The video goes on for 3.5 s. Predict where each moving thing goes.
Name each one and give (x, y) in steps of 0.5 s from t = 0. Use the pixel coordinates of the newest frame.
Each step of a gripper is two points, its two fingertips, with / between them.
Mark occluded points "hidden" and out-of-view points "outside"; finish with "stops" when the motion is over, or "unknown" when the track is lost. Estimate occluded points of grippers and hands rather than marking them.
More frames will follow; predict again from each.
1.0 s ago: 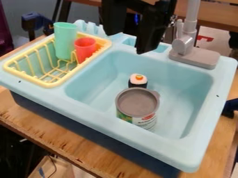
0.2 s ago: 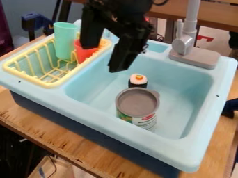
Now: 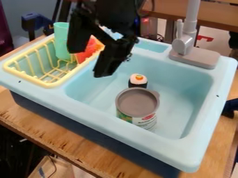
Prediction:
food can with gray lid: (137, 111) (137, 111) (137, 111) (137, 111) (149, 117) (164, 123) (161, 122) (161, 122)
black robot gripper: (76, 51)/(102, 76) (69, 59)/(90, 82) (77, 61)/(95, 83) (96, 69)/(112, 91) (117, 77)/(134, 96) (137, 78)/(158, 96) (120, 68)/(147, 90) (116, 60)/(149, 78)

